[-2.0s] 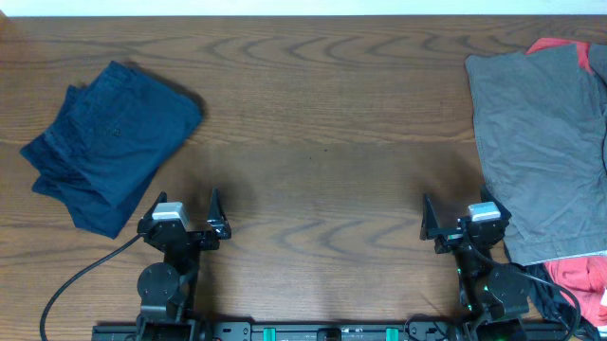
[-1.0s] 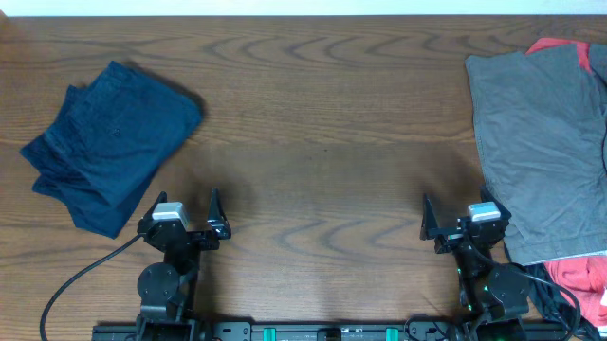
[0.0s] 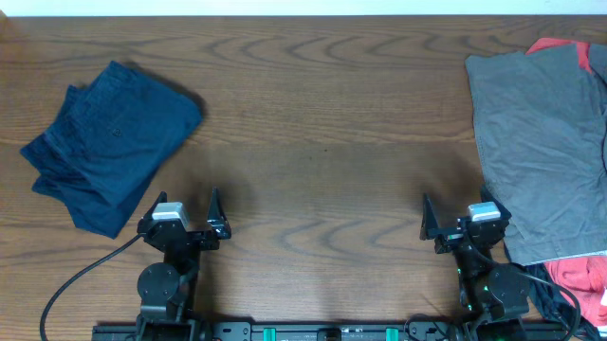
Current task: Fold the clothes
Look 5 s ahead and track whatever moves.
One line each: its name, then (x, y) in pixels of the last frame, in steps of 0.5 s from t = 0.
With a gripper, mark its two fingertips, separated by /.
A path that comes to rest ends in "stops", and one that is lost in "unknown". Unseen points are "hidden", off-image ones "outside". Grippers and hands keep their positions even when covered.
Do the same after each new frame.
gray shorts: (545, 152) (545, 152) (545, 152) (545, 152) (545, 152) (545, 152) (545, 152) (510, 145) (455, 144) (441, 148) (441, 148)
red t-shirt: (580, 189) (580, 189) (580, 189) (580, 189) (580, 189) (580, 189) (580, 189) (559, 185) (521, 187) (510, 190) (507, 191)
black patterned garment: (564, 256) (564, 256) (564, 256) (564, 256) (564, 256) (564, 256) (564, 256) (556, 235) (540, 205) (530, 204) (529, 204)
robot's left gripper: (166, 194)/(215, 191) (166, 194)/(215, 191) (166, 194)/(215, 190) (188, 199)/(230, 193) (195, 199)/(237, 187) (199, 208)/(240, 195) (199, 209)/(240, 195) (200, 209)/(241, 195) (200, 207)/(241, 193) (220, 211)/(255, 191) (293, 211)/(328, 198)
robot's right gripper: (426, 195)/(478, 187) (426, 195)/(478, 187) (421, 196)/(471, 187) (431, 173)/(482, 169) (448, 146)/(495, 149) (472, 166)/(508, 170) (499, 162)/(499, 162) (423, 148)/(423, 148) (308, 142)/(326, 139) (436, 139)/(474, 151) (491, 167)/(536, 195)

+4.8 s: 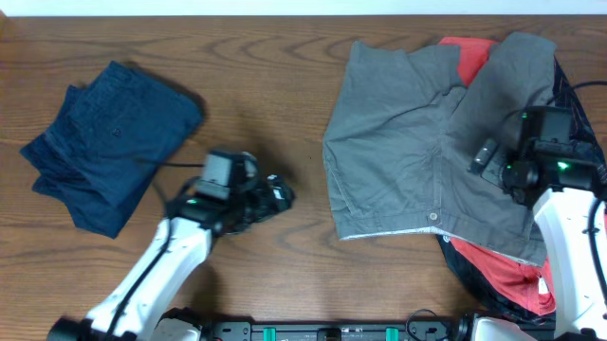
gray shorts: (441, 148) (441, 148) (427, 150) (369, 137) (341, 131) (341, 131) (335, 129) (329, 120) (325, 112) (326, 118) (340, 142)
red t-shirt: (507, 191) (507, 191) (493, 193) (451, 202) (432, 207) (432, 207) (421, 208) (411, 207) (403, 206) (419, 201) (496, 190)
black patterned garment: (529, 204) (529, 204) (520, 207) (479, 216) (460, 220) (460, 220) (452, 222) (453, 223) (455, 223) (464, 219) (501, 212)
robot's left gripper: (260, 211)/(295, 195) (335, 212)/(366, 197) (309, 204)/(309, 204) (180, 142)/(207, 117) (257, 210)/(293, 192) (327, 241)/(361, 228) (320, 237)/(321, 237) (300, 184)/(301, 184) (291, 179)/(292, 178) (282, 200)/(283, 199) (269, 213)/(270, 212)
robot's right gripper: (482, 162)/(528, 188) (492, 167)/(536, 195) (492, 168)/(536, 195) (490, 167)/(534, 193) (481, 165)/(524, 188) (480, 171)/(519, 191) (464, 189)/(485, 199) (384, 211)/(400, 210) (332, 205)/(341, 199) (375, 169)/(387, 167) (544, 183)/(555, 192)

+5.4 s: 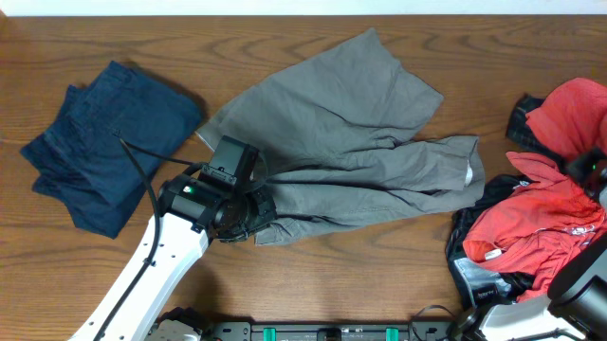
gray shorts: (340, 144) (337, 148) (345, 158) (355, 171) (360, 174) stops
red t-shirt: (547, 194) (550, 197) (549, 201) (548, 207) (548, 208) (548, 208) (549, 207) stops
robot's left gripper: (266, 218)/(268, 218) (260, 232)/(262, 231) (255, 252)/(257, 252) (257, 271)/(259, 270) (257, 233)/(260, 233) (261, 224)/(262, 224) (263, 229)/(264, 229) stops
robot's right gripper: (581, 161)/(594, 175) (462, 175)/(482, 186) (464, 192)/(464, 192) (508, 174)/(508, 174) (531, 156)/(531, 156) (491, 181)/(512, 191) (473, 206)/(498, 221) (458, 208)/(461, 210) (477, 198)/(477, 198) (475, 198)/(485, 208) (460, 200)/(472, 213)

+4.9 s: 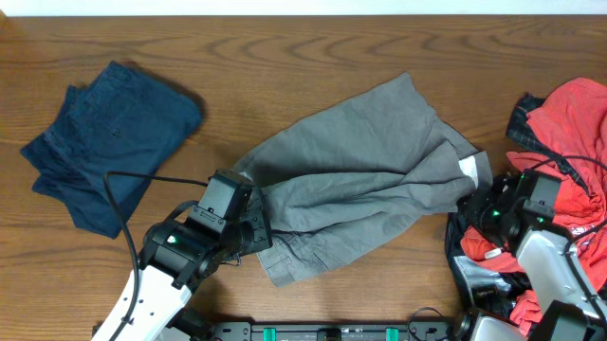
gray shorts: (357, 177) (357, 177) (357, 177) (357, 177) (361, 175) (360, 162) (350, 159) (348, 157) (347, 155) (346, 155) (338, 167)
robot's left gripper: (265, 230)/(266, 230) (266, 227)/(267, 227) (266, 227)/(267, 227) (266, 227)/(267, 227) (268, 222)/(269, 222) (240, 177)/(241, 176) (225, 177)/(226, 176) (206, 193)/(236, 160) (225, 210)/(255, 179) (256, 189)/(256, 188) (249, 174)/(250, 174)
robot's right gripper: (460, 201)/(473, 215) (461, 188)/(471, 199) (459, 195)/(464, 200) (478, 182)/(478, 182) (518, 139)/(518, 139) (472, 75)/(472, 75) (427, 68)/(427, 68) (404, 77)/(414, 80) (372, 127)/(382, 127) (377, 136)/(381, 136) (356, 155)/(356, 155)

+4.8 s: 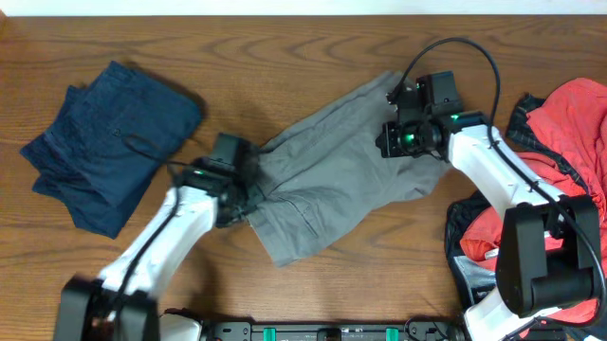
gray shorts: (343, 165) (327, 170) (308, 174) (328, 175) (348, 175) (360, 175) (360, 175) (360, 175) (363, 181) stops
robot's left gripper: (247, 201)/(248, 201) (250, 150)/(252, 149) (251, 147)/(251, 146) (265, 130)/(266, 130) (355, 118)/(356, 117) (341, 107)/(357, 98) (308, 115)/(325, 107) (300, 150)/(317, 142) (288, 190)/(305, 182) (301, 224)/(315, 220) (302, 142)/(328, 141)
robot's right gripper: (375, 143)/(375, 143) (315, 194)/(315, 194) (329, 185)/(333, 184) (403, 186)/(403, 186) (401, 187)/(401, 187) (429, 177)/(434, 178) (381, 130)/(385, 130) (394, 204)/(394, 204) (397, 211)/(398, 211) (418, 146)/(428, 147) (424, 170)/(435, 171)

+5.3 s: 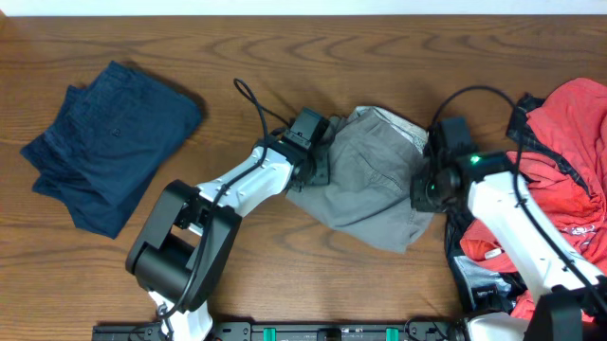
gray shorts: (367, 177) (365, 179) (363, 180) (362, 181) (360, 180) (360, 180) (362, 180) (354, 175) (259, 130) (177, 117) (128, 109)
robot's left gripper: (306, 174)/(326, 173) (314, 226)/(324, 225) (316, 144)/(329, 143) (318, 150)/(328, 148) (295, 155)/(308, 149) (278, 154)/(311, 135) (298, 165)/(329, 147) (318, 157)/(320, 156) (202, 95)/(204, 94) (73, 92)/(75, 89) (64, 124)/(67, 118)
robot's right gripper: (419, 200)/(429, 201) (412, 169)/(429, 171) (413, 177)/(429, 179) (413, 180)/(429, 182) (413, 183)/(430, 185) (413, 185)/(431, 187) (413, 186)/(431, 188) (413, 188)/(431, 190) (440, 173)/(463, 178) stops

